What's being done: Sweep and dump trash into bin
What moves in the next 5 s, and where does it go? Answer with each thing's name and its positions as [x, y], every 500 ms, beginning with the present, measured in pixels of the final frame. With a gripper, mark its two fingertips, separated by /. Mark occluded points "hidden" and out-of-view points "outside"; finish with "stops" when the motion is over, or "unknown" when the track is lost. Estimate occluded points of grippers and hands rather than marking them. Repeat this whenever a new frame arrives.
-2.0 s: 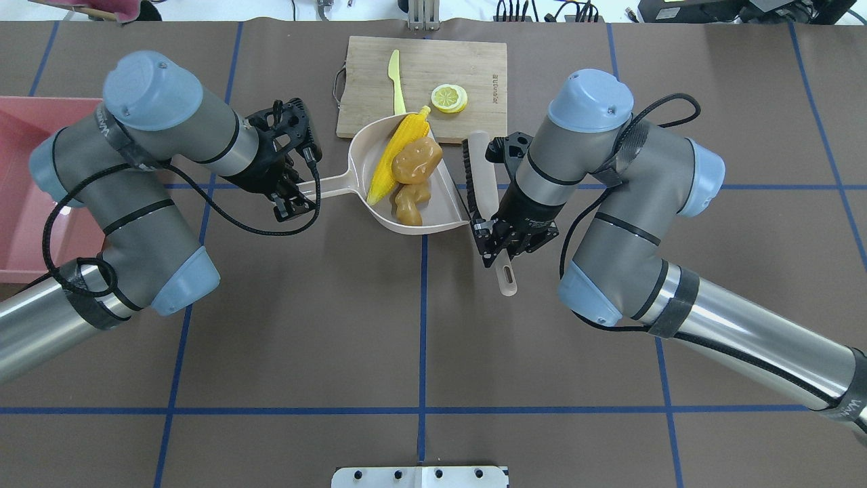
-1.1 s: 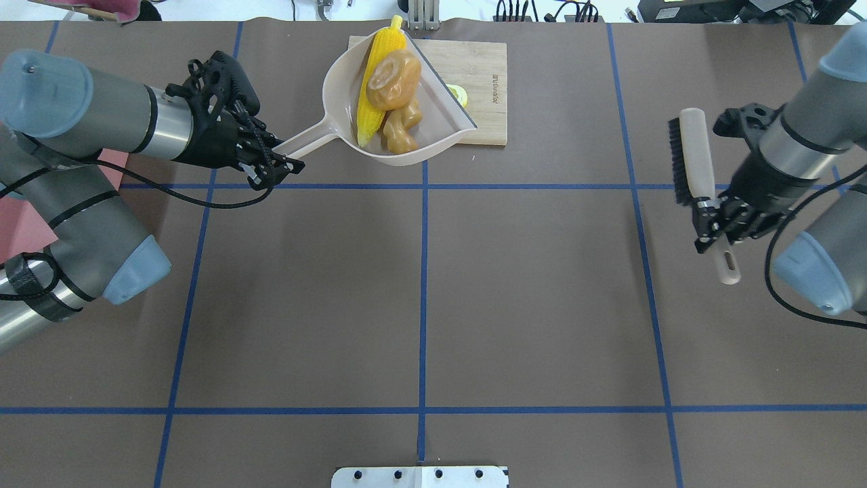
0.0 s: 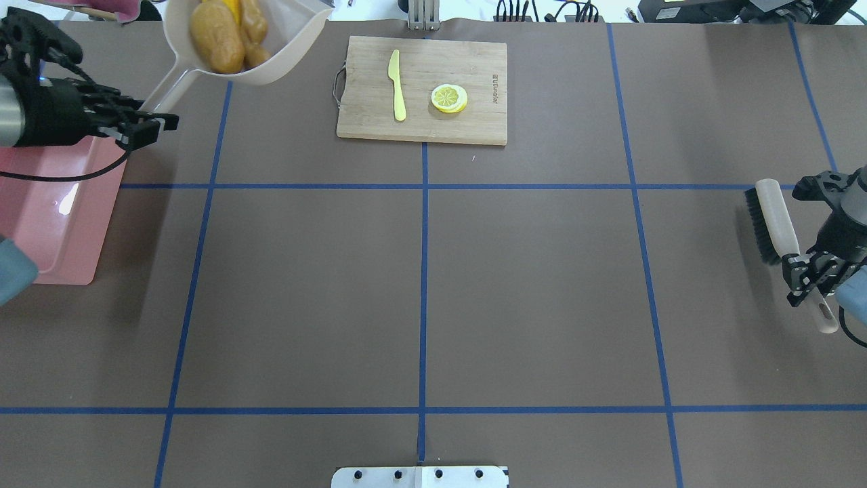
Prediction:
white dustpan: [237, 35] [138, 65] [42, 102] hidden hidden hidden hidden hidden hidden hidden [0, 225]
white brush with black bristles: [784, 247] [777, 248] [769, 257] stops
yellow corn cob: [230, 5] [120, 28] hidden hidden hidden hidden hidden hidden hidden hidden [49, 187]
brown potato: [217, 37] [117, 76] hidden hidden hidden hidden hidden hidden hidden hidden [56, 226]
tan ginger root: [253, 33] [156, 62] [34, 101] hidden hidden hidden hidden hidden hidden hidden [68, 204]
robot's left gripper: [174, 119]/[175, 120] [60, 168]/[61, 169] outside outside outside outside outside outside outside outside outside
robot's right gripper: [788, 306]/[803, 305] [778, 306]/[793, 305] [762, 299]/[794, 298] [758, 283]/[807, 282] [816, 216]/outside outside outside outside outside stops

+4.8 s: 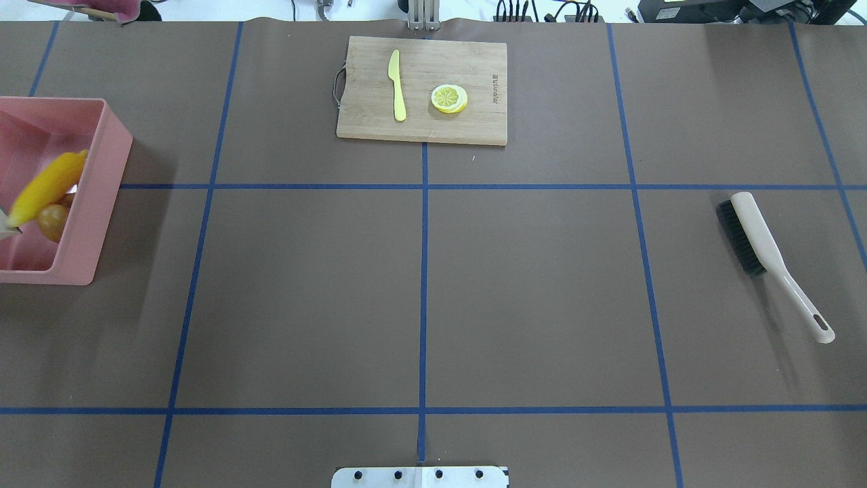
white dustpan: [0, 225] hidden hidden hidden [43, 118] [119, 146] [239, 192] [298, 216] [313, 230] [317, 236] [318, 237]
brown potato: [57, 222] [56, 230] [54, 238] [53, 245] [53, 245] [53, 245] hidden hidden hidden hidden hidden
tan ginger root: [70, 201] [65, 208] [59, 216] [53, 224] [53, 224] [53, 224] [53, 224] hidden hidden hidden [53, 224]
robot's left gripper: outside outside outside outside outside outside [151, 193]/[151, 194] [215, 218]/[215, 219] [239, 222]/[238, 224] [243, 197]/[233, 245] [202, 183]/[200, 232]

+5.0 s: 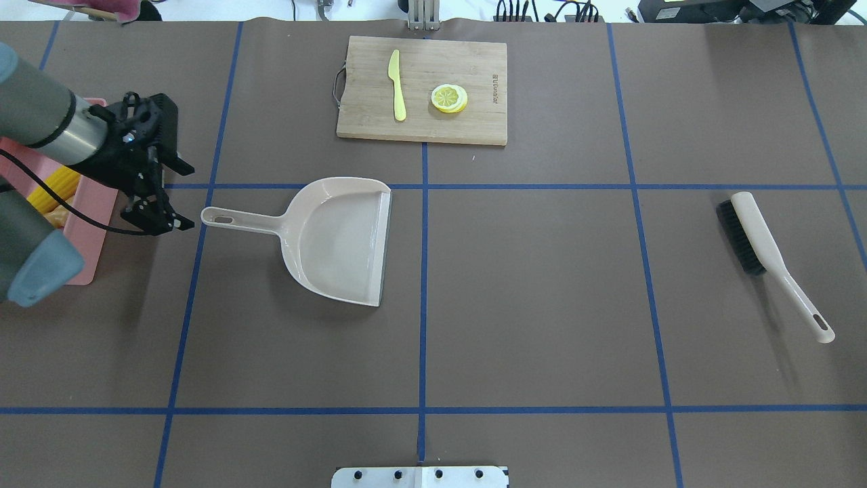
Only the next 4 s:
robot's left gripper: [192, 177]/[191, 226] [65, 129]/[87, 170] outside outside outside outside outside stops

